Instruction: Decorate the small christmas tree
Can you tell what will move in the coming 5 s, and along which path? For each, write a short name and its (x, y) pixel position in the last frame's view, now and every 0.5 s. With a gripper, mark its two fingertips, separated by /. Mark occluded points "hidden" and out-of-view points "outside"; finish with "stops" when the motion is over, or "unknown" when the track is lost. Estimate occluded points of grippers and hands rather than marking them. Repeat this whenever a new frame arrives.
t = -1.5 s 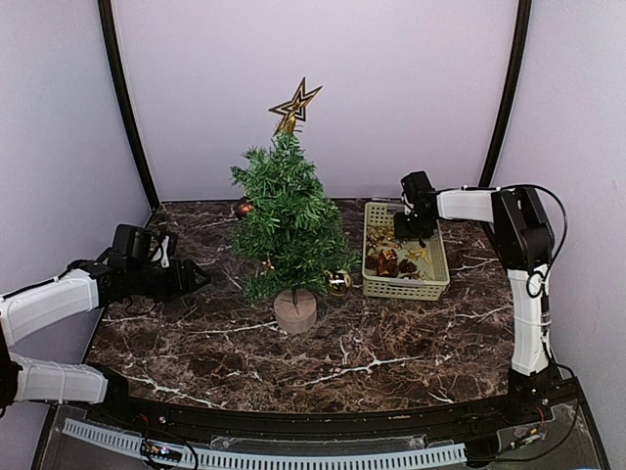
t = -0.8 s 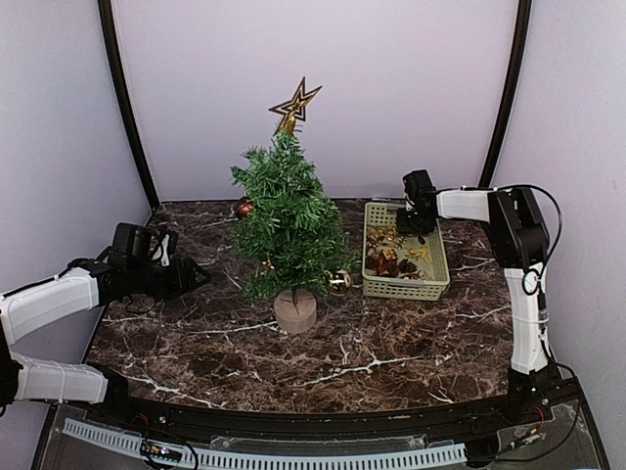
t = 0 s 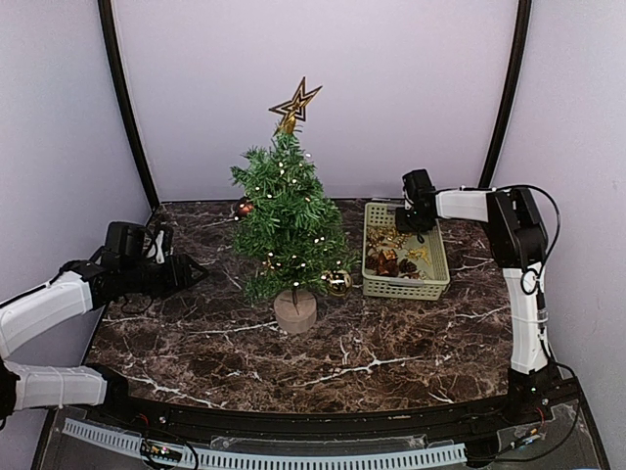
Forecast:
robot's left gripper: (189, 282)/(207, 272) (186, 280)/(203, 271) (186, 286)/(203, 277) (185, 288)/(201, 280) (185, 292)/(201, 283) (181, 295)/(200, 286) (181, 294)/(199, 284) (179, 293)/(197, 284) (178, 295)/(197, 285) (178, 295)/(196, 286) (174, 289)/(193, 280)
robot's right gripper: (402, 225)/(412, 225) (408, 202)/(419, 203) (402, 239)/(412, 240) (394, 244)/(403, 247) (380, 215)/(391, 218) (401, 220)/(420, 221) (406, 262)/(422, 259) (408, 258)/(425, 254) (409, 255)/(423, 251) (411, 252)/(421, 250) (413, 236)/(421, 235)

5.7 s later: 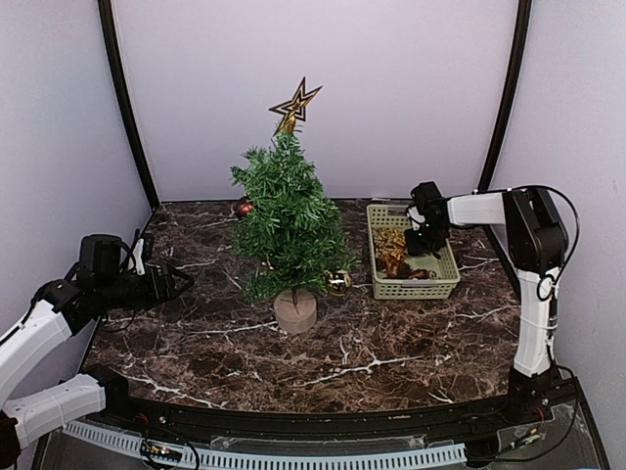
shiny gold ball ornament: (430, 278) (432, 278) (434, 277) (435, 277) (436, 277) (437, 278) (440, 279) stops
pale green plastic basket: (413, 253) (414, 252) (416, 252) (417, 252) (419, 252) (421, 252) (423, 254) (426, 255) stops
robot's left gripper: (174, 290)/(193, 281) (171, 290)/(190, 281) (168, 286)/(187, 278) (169, 259)/(185, 256) (169, 261)/(185, 259) (169, 263)/(185, 260) (167, 265)/(183, 262) (165, 271)/(181, 267) (172, 267)/(189, 262) (169, 265)/(186, 257) (167, 264)/(184, 257)
robot's right gripper: (411, 252)/(422, 250) (418, 244)/(418, 244) (430, 228)/(431, 228) (428, 217)/(435, 217) (418, 242)/(431, 239) (418, 243)/(430, 239) (416, 248)/(424, 246) (424, 254)/(438, 255) (424, 274)/(444, 271) stops

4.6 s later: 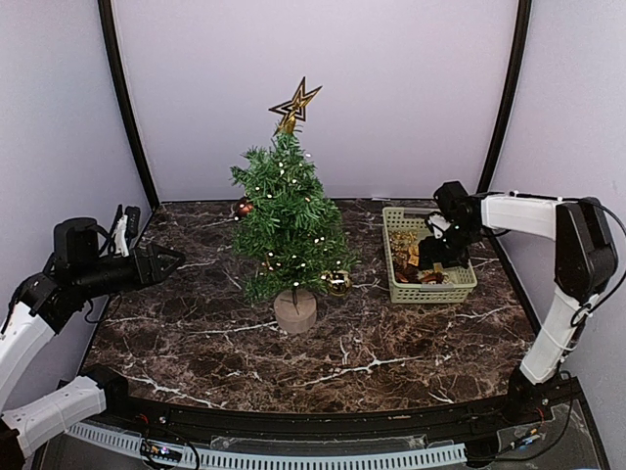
shiny gold ball ornament: (444, 281) (441, 281) (433, 281) (442, 218) (410, 221) (367, 235) (325, 248) (307, 257) (279, 238) (284, 227) (281, 217)
robot's left gripper: (168, 264)/(184, 257) (167, 265)/(183, 257) (165, 264)/(181, 257) (170, 241)/(181, 237) (204, 234)/(209, 238) (250, 255)/(258, 268) (294, 275)/(305, 293) (246, 271)/(259, 276) (241, 271)/(254, 269) (245, 274)/(257, 271) (253, 276)/(264, 273)
robot's right gripper: (421, 267)/(444, 265) (424, 283)/(442, 283) (419, 284)/(435, 286) (436, 220)/(452, 222) (416, 199)/(428, 203) (352, 228)/(361, 231) (316, 244)/(325, 247) (297, 247)/(311, 248) (267, 227)/(285, 225) (274, 217)/(294, 212) (269, 206)/(290, 202)

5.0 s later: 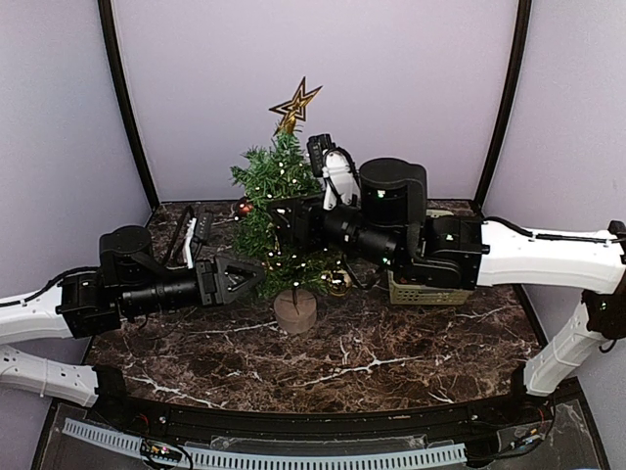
shiny gold ball ornament: (281, 217) (290, 213) (292, 212) (293, 211) (302, 201) (305, 199) (311, 216) (315, 239) (314, 256) (317, 253) (311, 252)
robot's left gripper: (253, 276)/(264, 273) (249, 271)/(258, 269) (279, 267)/(283, 275) (285, 245)/(290, 255) (290, 237)/(295, 245) (295, 223)/(299, 231) (288, 243)/(289, 244) (291, 274)/(291, 274) (300, 276)/(300, 276) (294, 283)/(295, 284) (292, 273)/(292, 273)
robot's right gripper: (269, 206)/(290, 202) (279, 203)/(298, 203) (284, 199)/(301, 202) (287, 199)/(304, 202) (295, 189)/(309, 195) (296, 185)/(310, 192) (305, 198)/(318, 204) (307, 226)/(323, 232) (305, 244)/(322, 248) (308, 241)/(325, 246) (302, 237)/(320, 242)

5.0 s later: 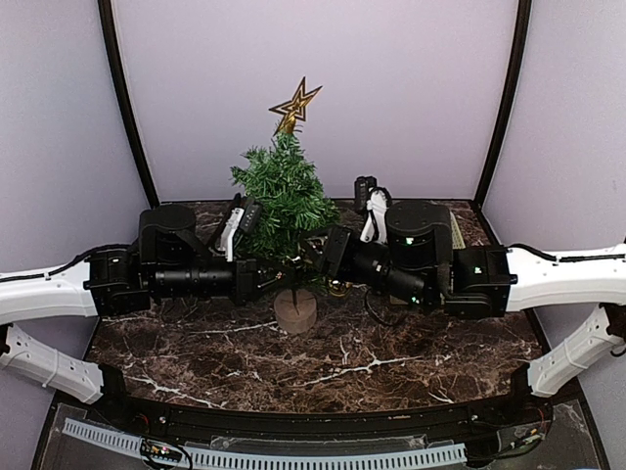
shiny gold ball ornament: (311, 252) (312, 251) (312, 249) (315, 244) (317, 241) (319, 243) stops
robot's left gripper: (292, 273)/(292, 273) (291, 277)/(292, 278) (288, 267)/(289, 267) (291, 269)/(292, 269) (290, 263)/(290, 263) (287, 260)/(288, 260) (286, 260)/(287, 260) (286, 262)/(287, 262) (282, 263)/(287, 262) (272, 262)/(279, 262) (267, 260)/(272, 260)
robot's right gripper: (302, 237)/(320, 242) (304, 240)/(323, 245) (304, 235)/(323, 241) (310, 228)/(328, 236) stops

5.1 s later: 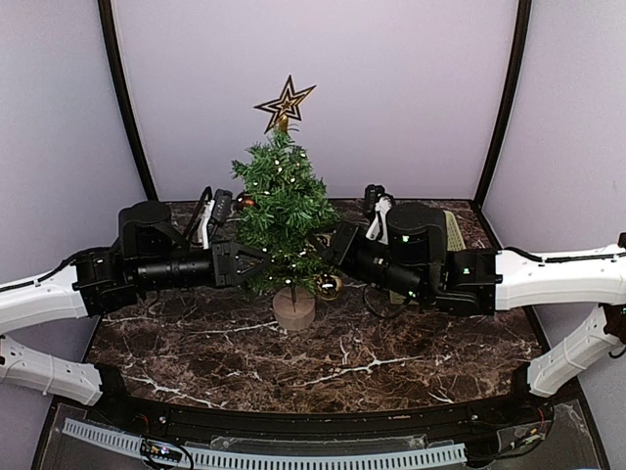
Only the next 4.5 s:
robot's left gripper: (267, 259)/(270, 259) (270, 258)/(271, 258) (270, 254)/(270, 254) (268, 249)/(269, 249) (269, 253)/(270, 253) (270, 256)/(271, 256) (271, 255)/(273, 255) (256, 253)/(266, 251) (245, 261)/(260, 258) (218, 266)/(234, 260)
robot's right gripper: (311, 232)/(326, 242) (311, 233)/(326, 242) (310, 229)/(324, 238) (310, 229)/(324, 239) (307, 235)/(321, 246) (305, 237)/(319, 248) (311, 239)/(325, 250) (319, 226)/(337, 242) (328, 221)/(349, 237) (373, 205)/(399, 221)

